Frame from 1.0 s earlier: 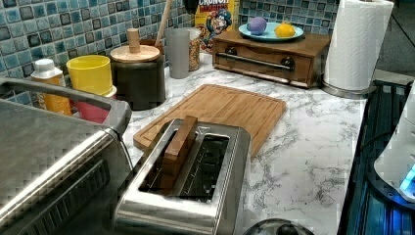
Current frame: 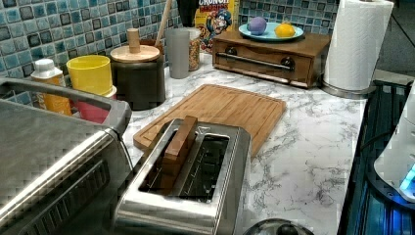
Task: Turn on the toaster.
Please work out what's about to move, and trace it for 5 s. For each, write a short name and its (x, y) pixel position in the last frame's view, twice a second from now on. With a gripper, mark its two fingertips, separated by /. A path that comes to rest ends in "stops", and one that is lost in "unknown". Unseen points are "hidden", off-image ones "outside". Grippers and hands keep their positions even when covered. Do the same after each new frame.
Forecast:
brown wooden toast slice: (178, 155) (178, 155) (178, 155) (178, 155) (178, 155) (178, 155) (178, 155) (178, 159) (176, 169) (171, 177) (171, 177)
black robot gripper: (186, 28)/(189, 27) (194, 42)/(196, 40) (204, 55)/(206, 54) (202, 70)/(204, 69) (197, 90)/(199, 88) (203, 110)/(205, 108) (208, 123)/(210, 121) (212, 133)/(214, 131) (208, 145)/(210, 143) (204, 155)/(206, 153) (204, 156)/(206, 154)

